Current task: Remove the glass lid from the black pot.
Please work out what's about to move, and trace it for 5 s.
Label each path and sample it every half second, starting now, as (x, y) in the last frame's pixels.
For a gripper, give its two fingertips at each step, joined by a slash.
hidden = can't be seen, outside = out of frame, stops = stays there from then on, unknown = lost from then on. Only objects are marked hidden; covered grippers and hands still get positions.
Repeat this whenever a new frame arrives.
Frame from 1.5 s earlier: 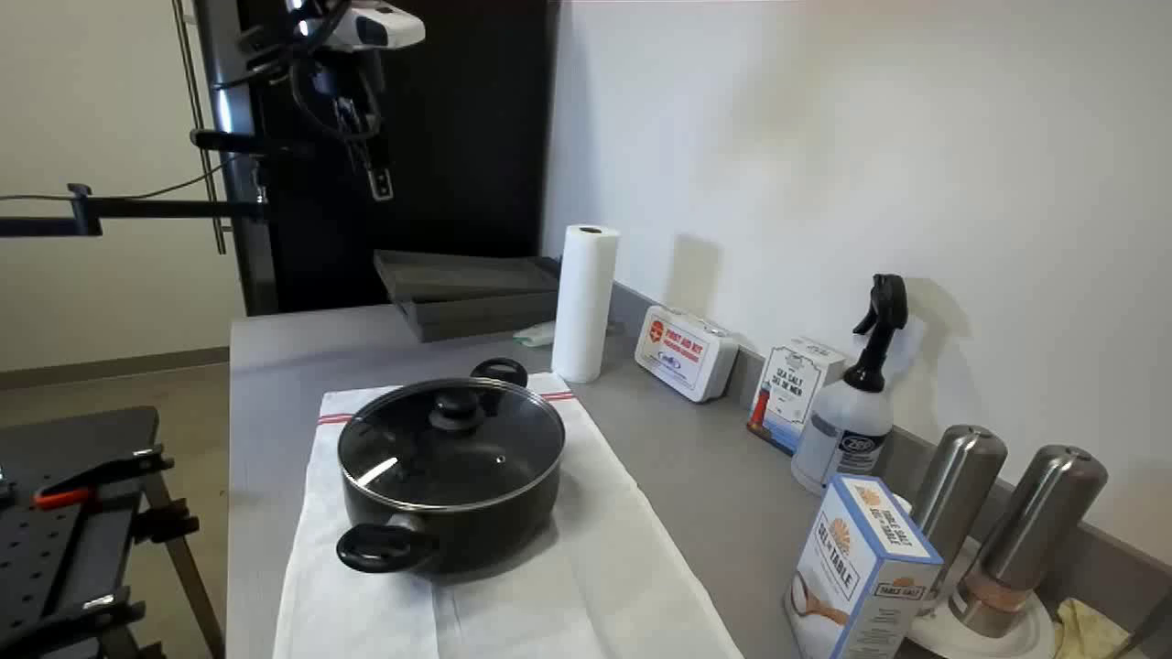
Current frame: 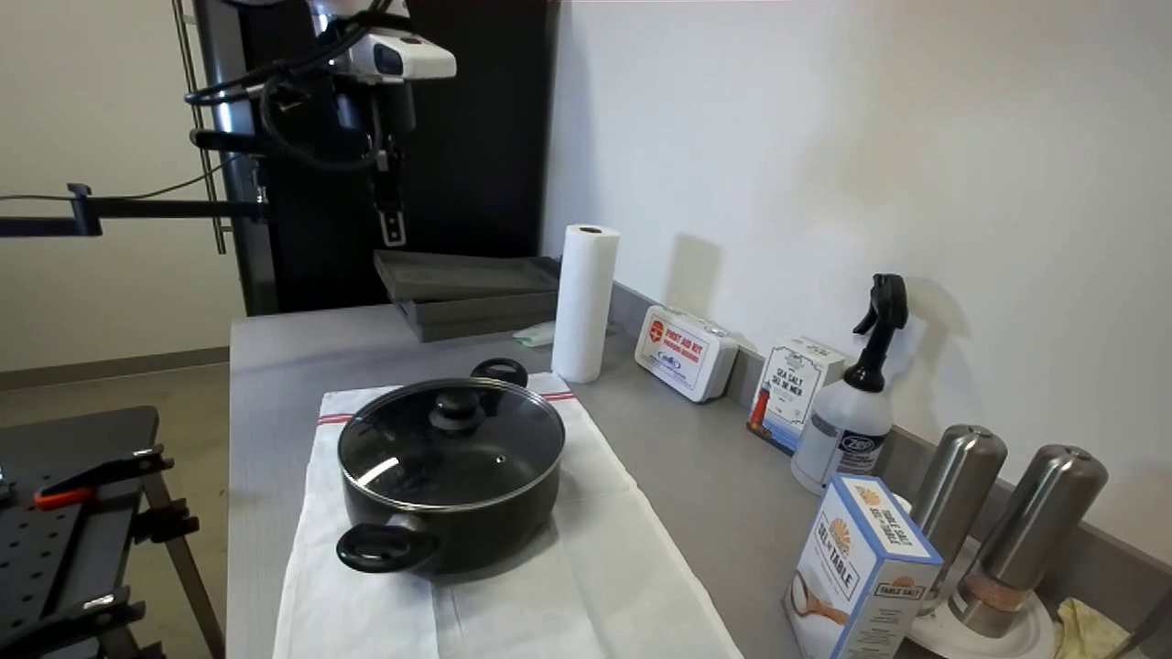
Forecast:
glass lid: (451, 441) (451, 441) (451, 441) (451, 441) (451, 441) (449, 435) (439, 406) (429, 376) (409, 348) (379, 342) (373, 359)
gripper: (399, 245)/(398, 222) (391, 309)/(410, 282) (392, 372)/(425, 340) (409, 401)/(442, 367) (427, 417)/(460, 382) (438, 419)/(459, 396) (441, 415)/(457, 396) (427, 365)/(440, 349) (406, 323)/(413, 309) (375, 316)/(375, 305) (374, 341)/(368, 333)

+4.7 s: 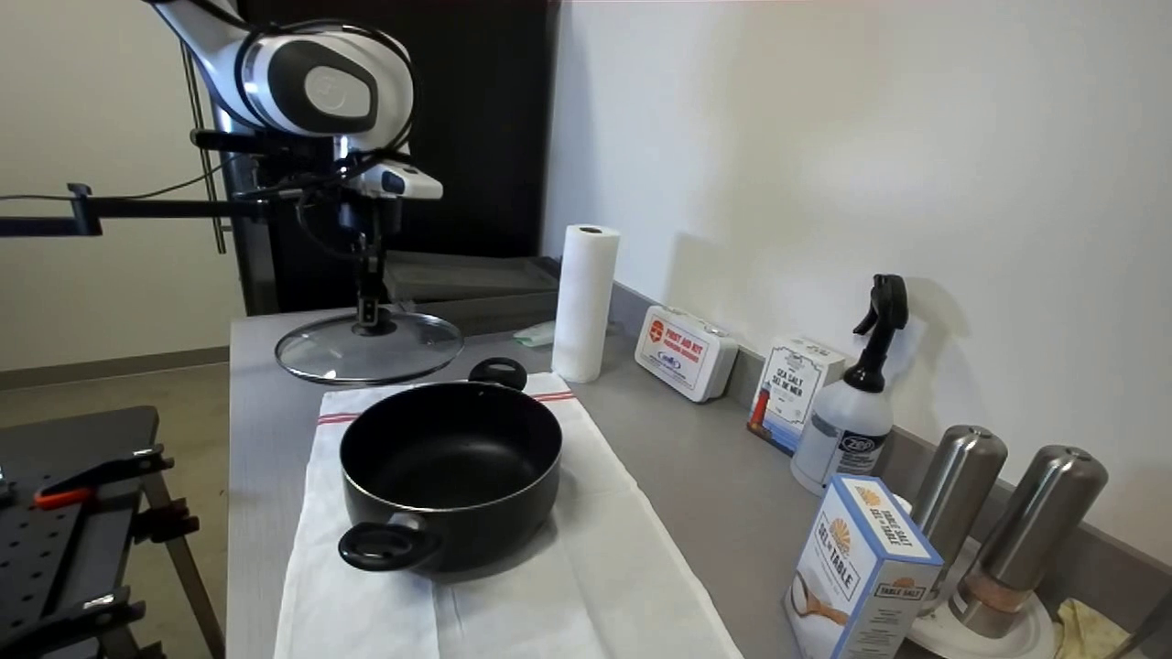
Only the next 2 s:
glass lid: (370, 344) (375, 366) (401, 386) (421, 397) (425, 395)
gripper: (371, 325)/(368, 315) (379, 346)/(372, 338) (403, 368)/(396, 358) (426, 385)/(418, 374) (431, 380)/(418, 363)

